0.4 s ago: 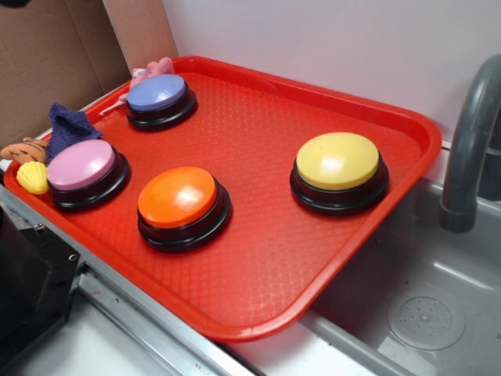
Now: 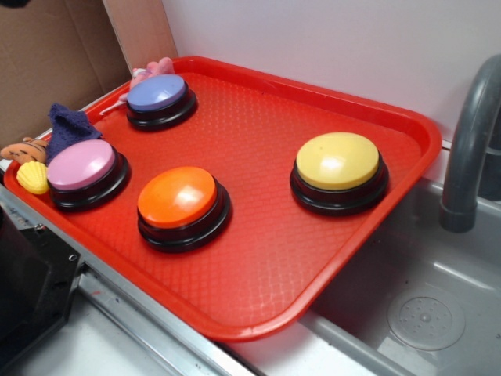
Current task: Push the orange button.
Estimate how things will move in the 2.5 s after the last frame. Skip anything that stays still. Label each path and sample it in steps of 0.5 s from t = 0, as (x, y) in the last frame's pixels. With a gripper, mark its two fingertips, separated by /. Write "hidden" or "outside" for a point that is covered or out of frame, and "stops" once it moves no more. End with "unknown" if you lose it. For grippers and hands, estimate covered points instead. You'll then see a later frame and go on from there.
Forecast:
robot's right gripper: outside/(24, 13) (148, 101)/(175, 138) (166, 163)/(189, 200) (179, 168)/(205, 201) (170, 120)/(199, 152) (145, 89)/(175, 122)

